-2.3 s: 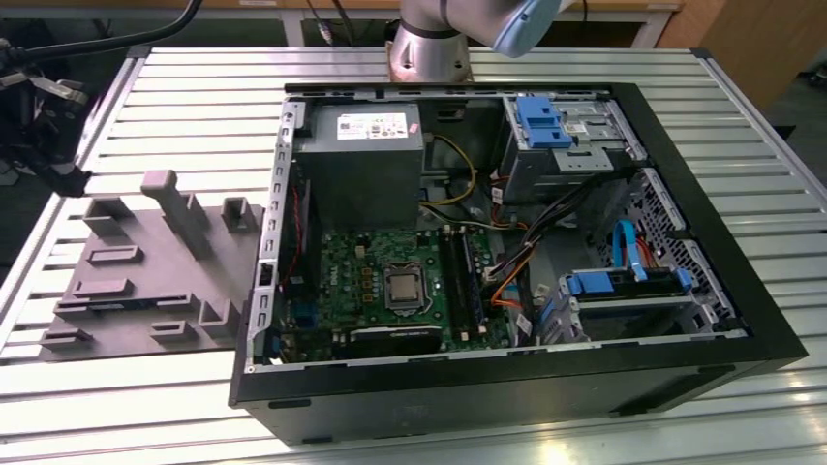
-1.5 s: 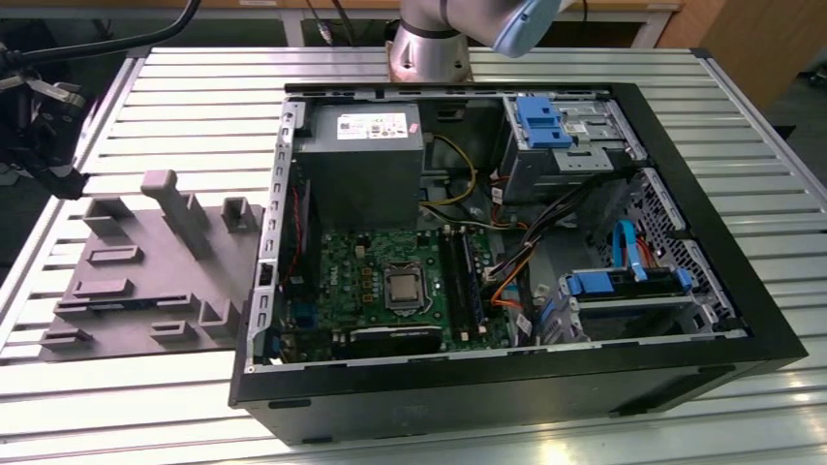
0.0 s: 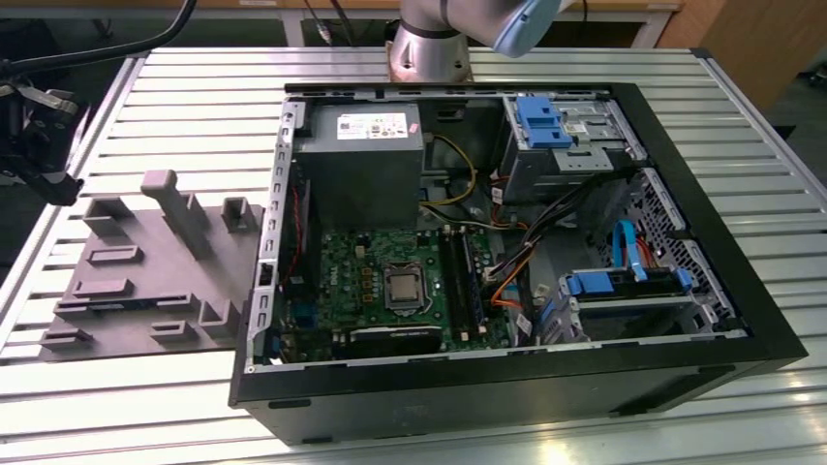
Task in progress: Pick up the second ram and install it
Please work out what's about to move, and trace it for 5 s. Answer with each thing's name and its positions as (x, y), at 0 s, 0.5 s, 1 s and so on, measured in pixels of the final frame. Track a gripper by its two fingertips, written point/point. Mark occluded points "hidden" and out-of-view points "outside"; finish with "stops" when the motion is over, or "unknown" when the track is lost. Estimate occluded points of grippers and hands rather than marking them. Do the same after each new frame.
gripper: (70, 205)/(69, 205) (67, 207)/(67, 207) (63, 209)/(62, 209) (62, 212)/(62, 212) (64, 216)/(63, 216) (66, 218)/(65, 218) (67, 220)/(66, 220) stops

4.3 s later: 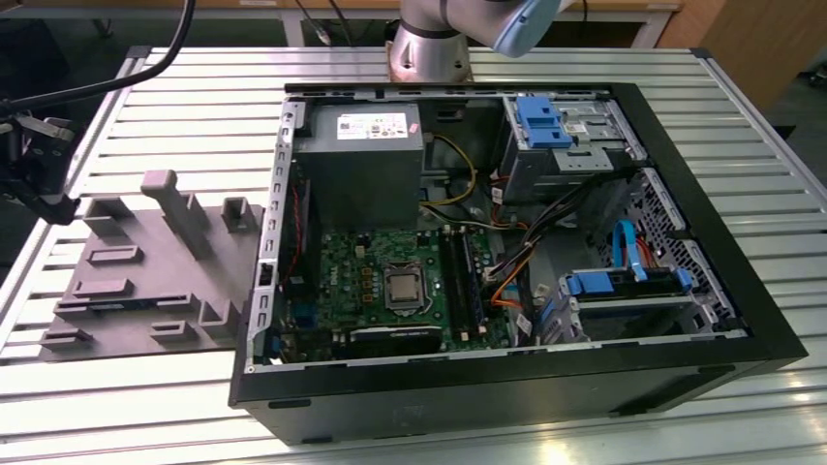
gripper: (68, 224)/(67, 224) (68, 226)/(68, 226) (69, 228)/(69, 228) (70, 230)/(70, 230) (71, 232)/(70, 232) (70, 233)/(70, 233) (70, 235)/(70, 235) (70, 237)/(69, 237) stops

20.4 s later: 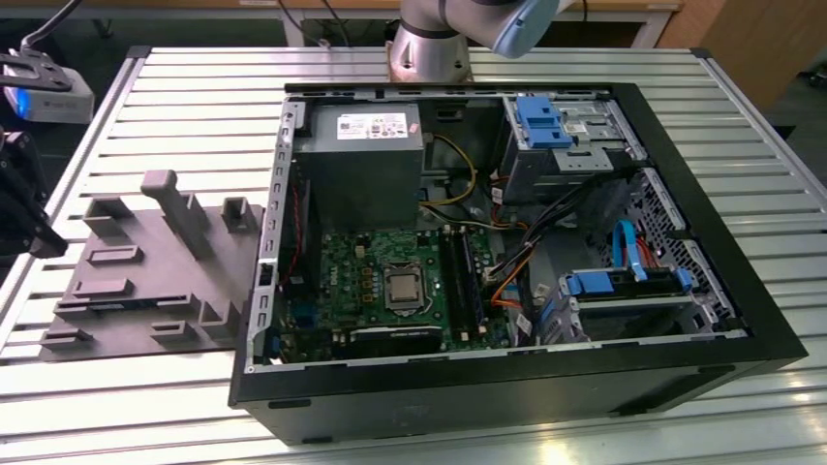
gripper: (56, 260)/(56, 260) (61, 264)/(61, 264) (65, 267)/(65, 268) (69, 270)/(68, 270) (71, 272)/(71, 272) (72, 273)/(72, 273) (74, 274)/(74, 274) stops

